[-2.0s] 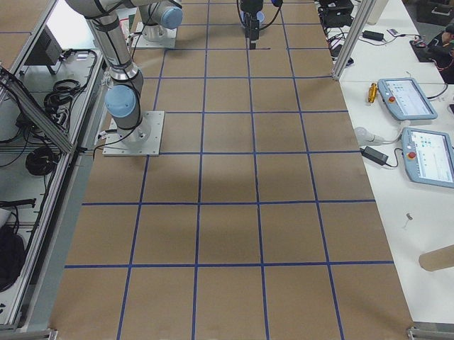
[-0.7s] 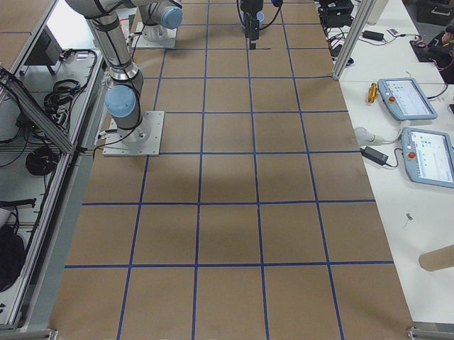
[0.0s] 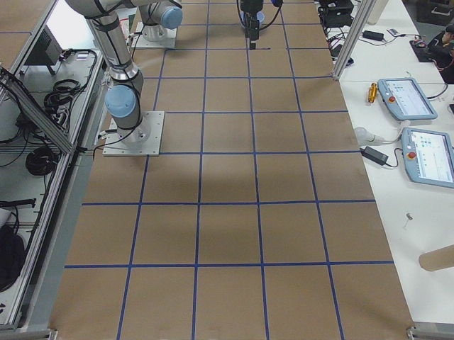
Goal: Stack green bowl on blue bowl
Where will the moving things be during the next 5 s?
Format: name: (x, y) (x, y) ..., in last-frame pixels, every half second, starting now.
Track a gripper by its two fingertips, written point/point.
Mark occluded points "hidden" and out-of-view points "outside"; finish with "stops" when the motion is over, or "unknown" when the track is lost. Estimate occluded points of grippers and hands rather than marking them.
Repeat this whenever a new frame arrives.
green bowl: hidden hidden hidden hidden hidden hidden hidden (260, 2) (259, 7) (258, 12) (257, 15)
robot's left gripper: outside outside outside outside outside outside outside (247, 7)/(246, 7) (244, 14)/(243, 14) (245, 14)/(241, 16) (248, 6)/(240, 12)

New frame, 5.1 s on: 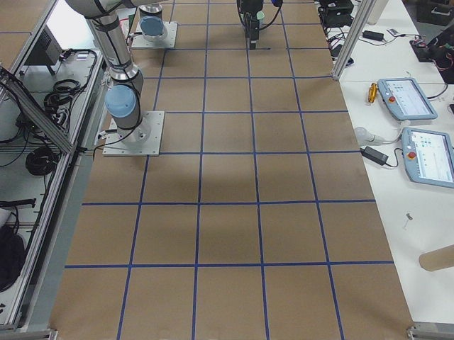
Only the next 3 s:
robot's left gripper: (248, 5)/(240, 11) (247, 1)/(243, 8) outside/(240, 1) outside stops

